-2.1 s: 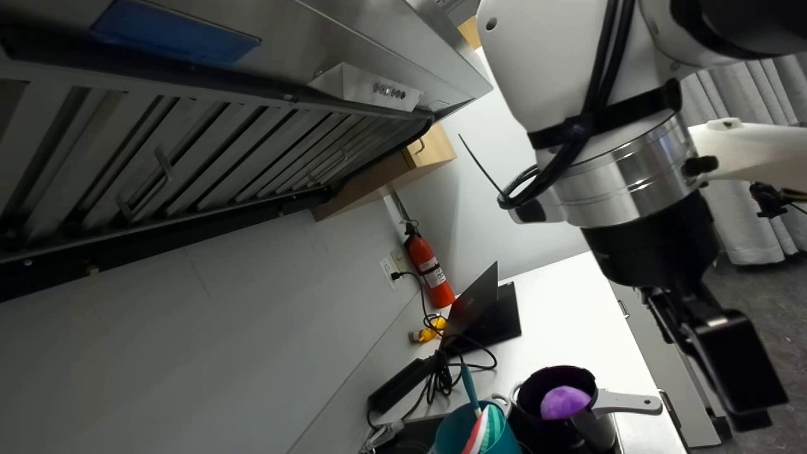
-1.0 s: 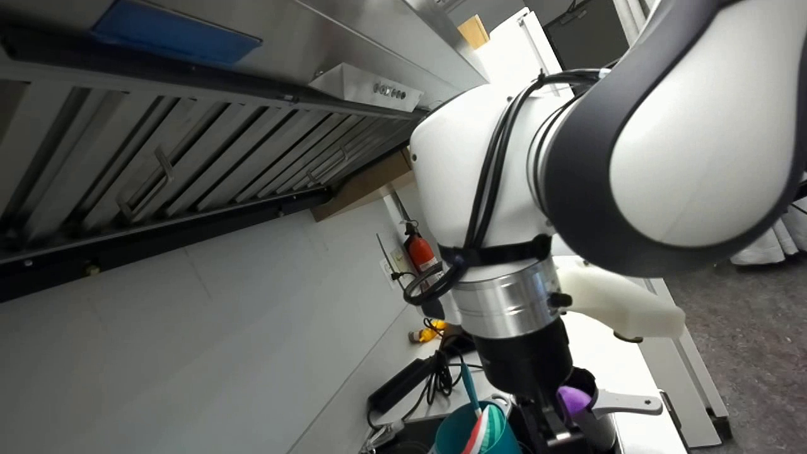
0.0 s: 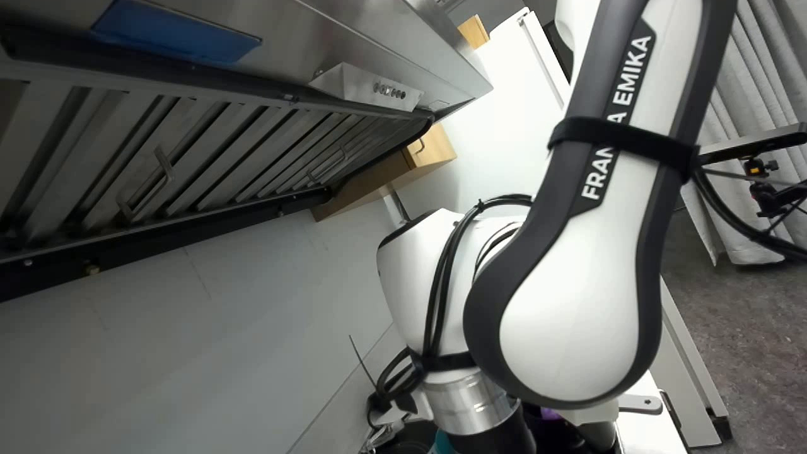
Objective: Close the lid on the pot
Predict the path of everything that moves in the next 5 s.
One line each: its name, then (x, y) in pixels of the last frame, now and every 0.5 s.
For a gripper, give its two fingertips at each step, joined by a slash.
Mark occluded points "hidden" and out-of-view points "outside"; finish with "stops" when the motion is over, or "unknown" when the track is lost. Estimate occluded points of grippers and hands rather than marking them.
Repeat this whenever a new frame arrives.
glass pot lid: hidden hidden hidden hidden hidden hidden hidden (586, 421) (592, 379) (572, 368) (554, 360)
black two-finger gripper: outside outside outside outside outside outside outside (576, 418)/(578, 408) (585, 374)/(587, 367) (566, 363)/(569, 356) (549, 355)/(553, 348)

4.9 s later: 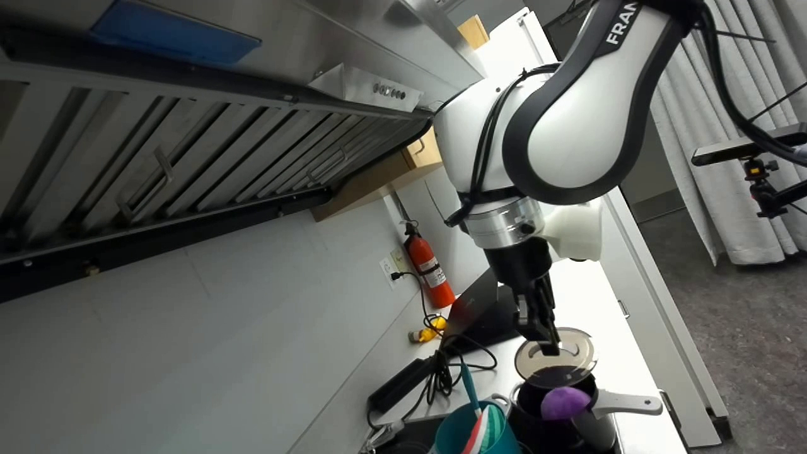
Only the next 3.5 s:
glass pot lid: (555, 358) (549, 371) (549, 383) (556, 393) stops
black two-finger gripper: (550, 353)/(554, 347) (543, 365)/(549, 359) (541, 378)/(549, 369) (544, 392)/(556, 375) (535, 405)/(556, 357) outside outside outside

